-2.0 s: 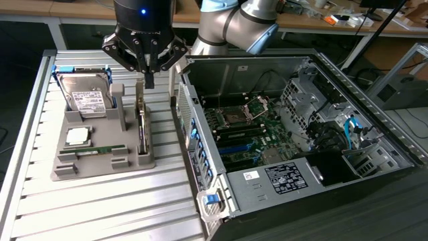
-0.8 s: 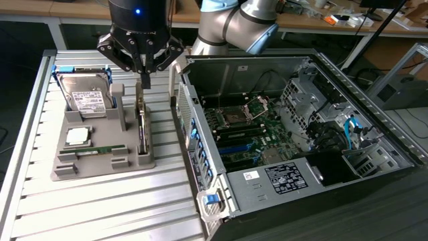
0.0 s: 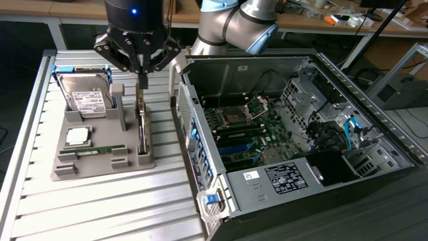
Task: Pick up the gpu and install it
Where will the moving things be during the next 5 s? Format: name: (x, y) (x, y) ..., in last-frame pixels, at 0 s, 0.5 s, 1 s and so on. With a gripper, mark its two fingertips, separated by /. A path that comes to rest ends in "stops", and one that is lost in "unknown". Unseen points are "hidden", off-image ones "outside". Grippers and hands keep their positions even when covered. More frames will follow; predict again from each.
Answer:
gripper: (144, 85)/(143, 85) (142, 85)/(142, 85) (141, 85)/(141, 85) (140, 85)/(139, 85) (138, 85)/(138, 85) (137, 85)/(137, 85) (137, 85)/(137, 85) (137, 85)/(137, 85) (141, 85)/(133, 85) (146, 85)/(128, 85) (148, 84)/(126, 85)

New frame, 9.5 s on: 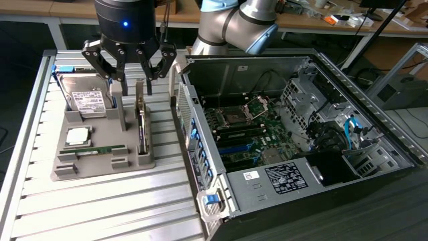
gripper: (148, 91)/(127, 91) (148, 92)/(127, 92) (148, 93)/(127, 93) (149, 94)/(127, 94) (149, 95)/(127, 95) (149, 95)/(127, 96) (149, 96)/(127, 97) (149, 97)/(127, 98) (149, 98)/(128, 99) stops

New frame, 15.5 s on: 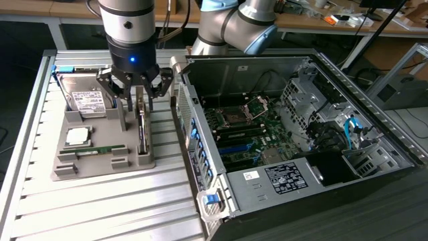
gripper: (150, 106)/(131, 107) (150, 108)/(132, 109) (150, 109)/(132, 110) (150, 111)/(132, 112) (150, 112)/(132, 113) stops

